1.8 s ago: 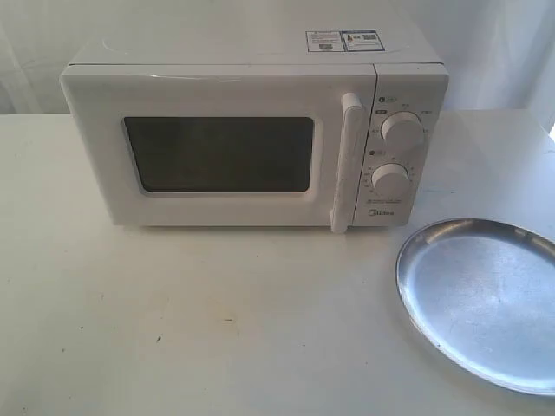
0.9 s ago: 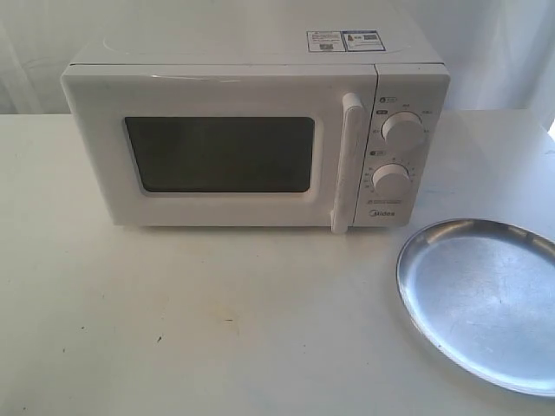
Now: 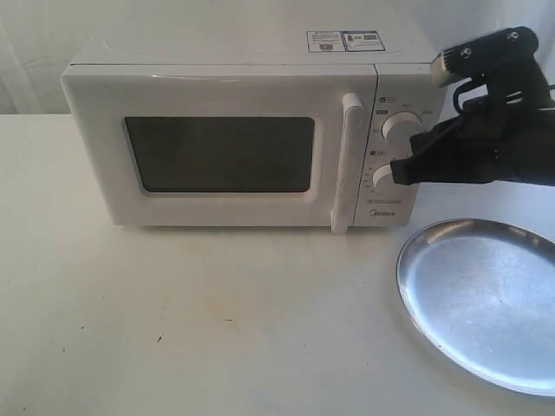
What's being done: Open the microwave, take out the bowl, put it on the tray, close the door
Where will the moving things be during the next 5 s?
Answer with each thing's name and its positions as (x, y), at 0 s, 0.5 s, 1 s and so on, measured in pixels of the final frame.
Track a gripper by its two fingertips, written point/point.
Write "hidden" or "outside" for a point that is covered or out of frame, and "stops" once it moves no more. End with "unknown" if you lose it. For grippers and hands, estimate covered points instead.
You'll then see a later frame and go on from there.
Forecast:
white microwave door: (219, 146) (219, 146) (219, 146) (219, 146) (219, 146) (219, 146) (219, 146) (219, 146) (218, 146) (216, 152) (216, 161)
robot's right gripper: (418, 140)/(418, 140) outside (417, 128)/(417, 128) (362, 186)/(362, 186) (384, 186)/(384, 186) (407, 179)/(407, 179) (378, 172)/(378, 172) (367, 206)/(367, 206) (337, 194)/(363, 168) (300, 199)/(315, 179) (305, 208)/(308, 201)

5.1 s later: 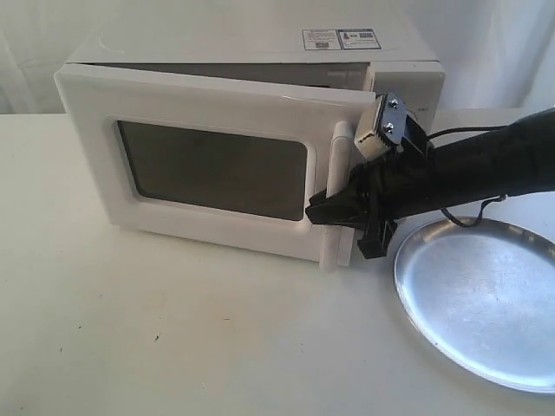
white microwave door: (216, 162) (220, 166) (218, 174) (215, 183) (149, 222) (56, 250) stops
cream bowl: hidden hidden hidden hidden hidden (247, 147) (247, 147) (247, 147) (256, 143) (185, 176) (315, 247)
round metal tray: (499, 307) (499, 307) (499, 307) (499, 307) (499, 307) (499, 307) (499, 307) (499, 307) (499, 307) (499, 307) (520, 304)
robot's right gripper: (309, 210)/(312, 203) (325, 223)/(329, 216) (349, 243)/(354, 239) (403, 214)/(404, 214) (284, 194)/(285, 194) (243, 203)/(243, 203) (209, 191)/(209, 191) (197, 186)/(223, 154) (227, 204)/(254, 172) (150, 193)/(151, 191) (309, 337)/(311, 333)

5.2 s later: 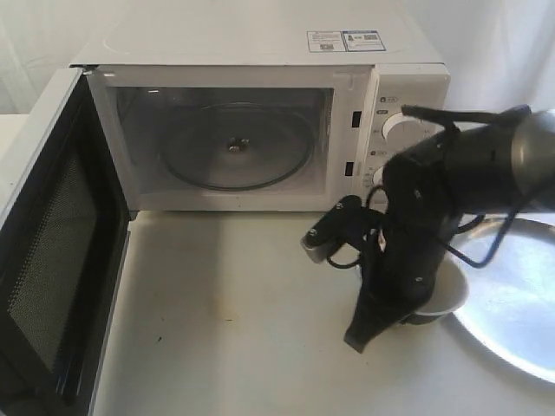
white microwave door: (60, 251) (60, 251) (60, 251) (60, 251) (60, 251) (60, 251) (60, 251) (94, 251) (182, 202) (219, 151) (219, 147)
cream bowl: (421, 285) (468, 282) (515, 279) (474, 269) (465, 252) (446, 247) (428, 252) stops
round metal tray: (534, 302) (544, 299) (553, 296) (514, 292) (473, 286) stops
robot's right gripper: (386, 328)/(389, 324) (446, 254)/(448, 252) (474, 292)/(476, 291) (391, 285)/(394, 284) (420, 271)/(422, 270) (397, 267)/(408, 258) (253, 181)/(277, 170) outside (206, 11)/(206, 11) (301, 51)/(301, 51) (345, 37)/(345, 37)

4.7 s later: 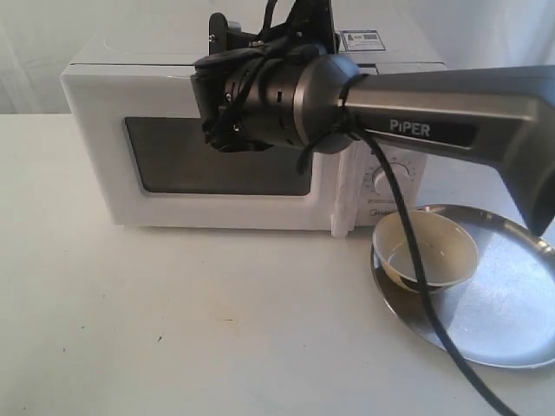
robot's right gripper: (333, 42)/(333, 42) (341, 33)/(341, 33) (293, 64)/(293, 64) (315, 404)/(315, 404) outside (487, 249)/(487, 249) outside outside outside outside outside

